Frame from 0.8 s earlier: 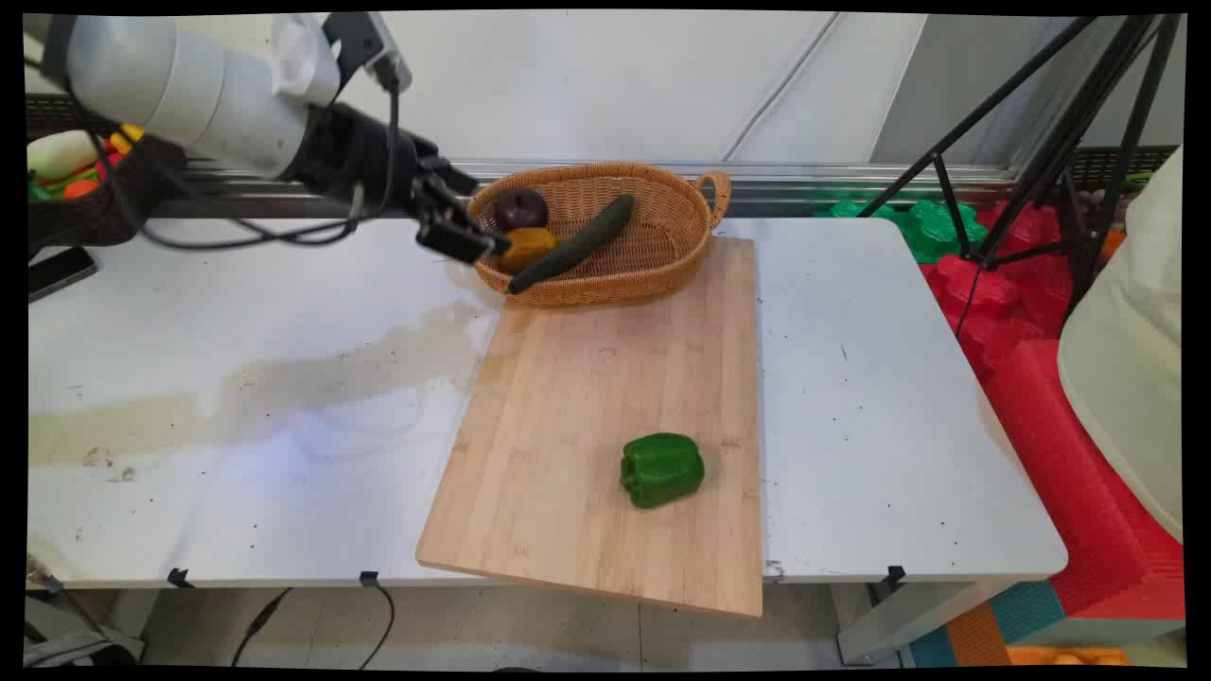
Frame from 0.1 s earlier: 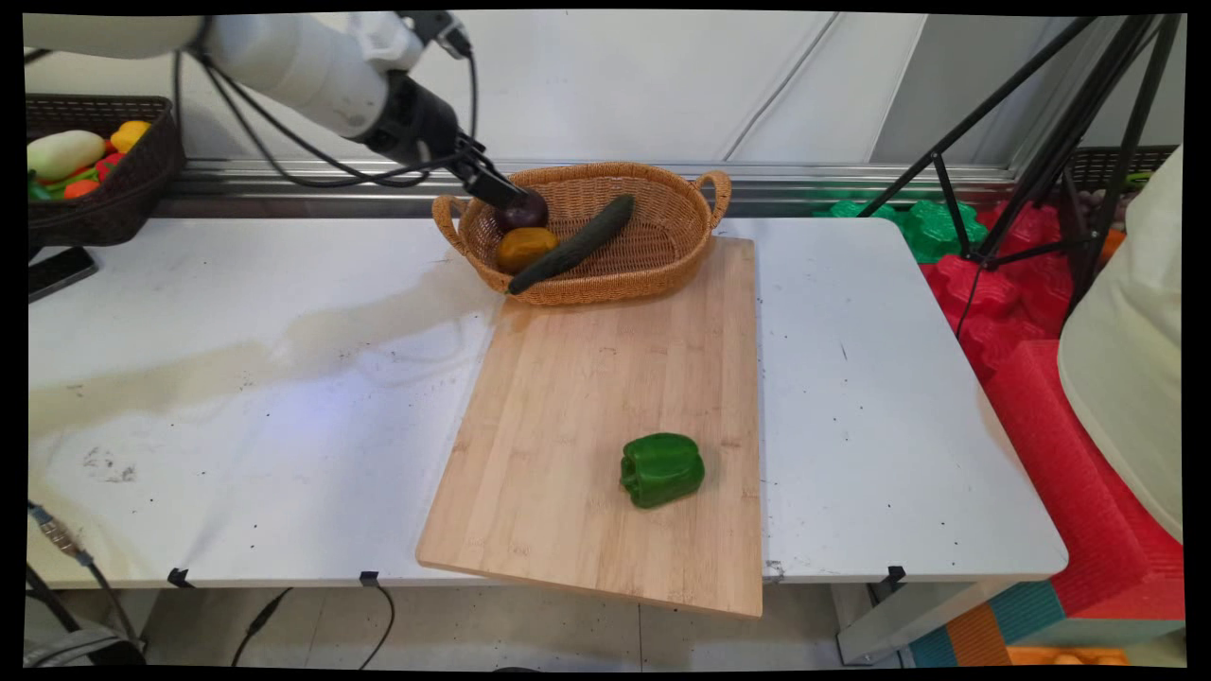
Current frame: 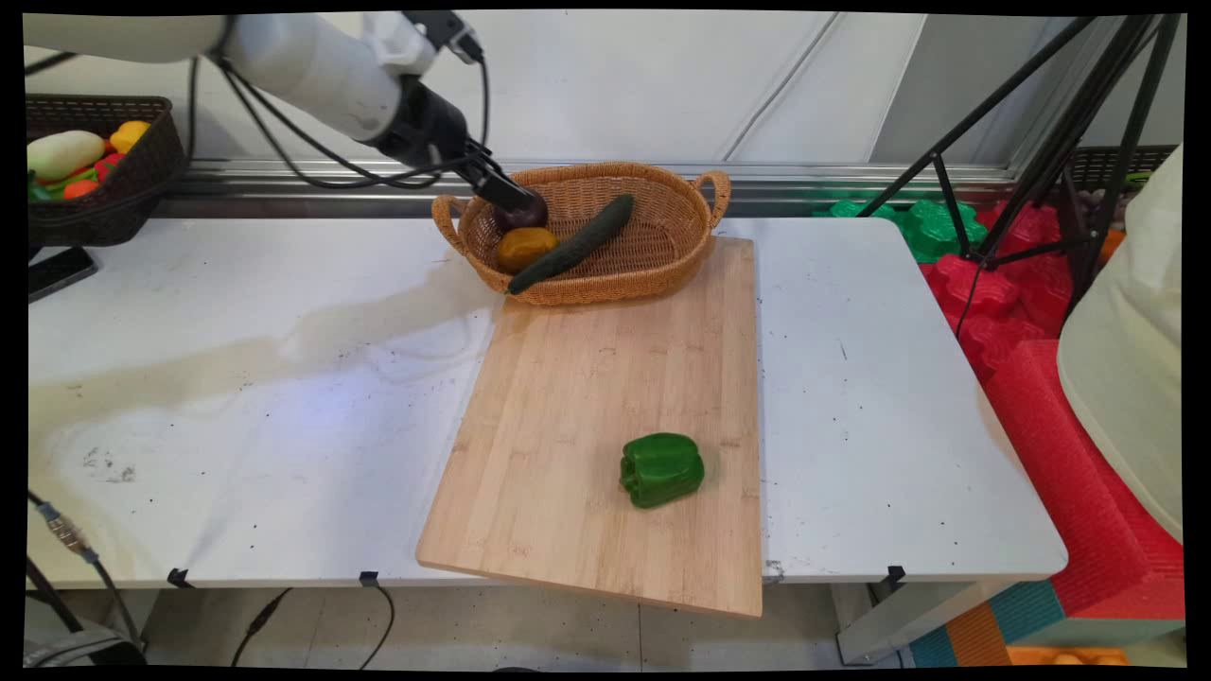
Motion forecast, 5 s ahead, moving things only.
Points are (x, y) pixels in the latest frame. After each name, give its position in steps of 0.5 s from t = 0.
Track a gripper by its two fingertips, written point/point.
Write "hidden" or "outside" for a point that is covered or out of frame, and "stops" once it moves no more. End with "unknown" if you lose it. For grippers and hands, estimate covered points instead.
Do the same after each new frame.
dark green cucumber: (575, 246) (575, 246) (575, 246) (576, 246) (577, 246) (574, 205) (583, 191) (577, 243) (570, 295) (579, 330) (595, 349)
black robot gripper: (532, 204)/(509, 182) (566, 226)/(540, 200) (597, 246)/(568, 217) (600, 258)/(571, 229) (590, 250)/(575, 233) (593, 207)/(576, 190) (598, 197)/(583, 178) (590, 253)/(578, 231) (582, 309)/(573, 285) (590, 346)/(581, 320) (602, 366)/(591, 340)

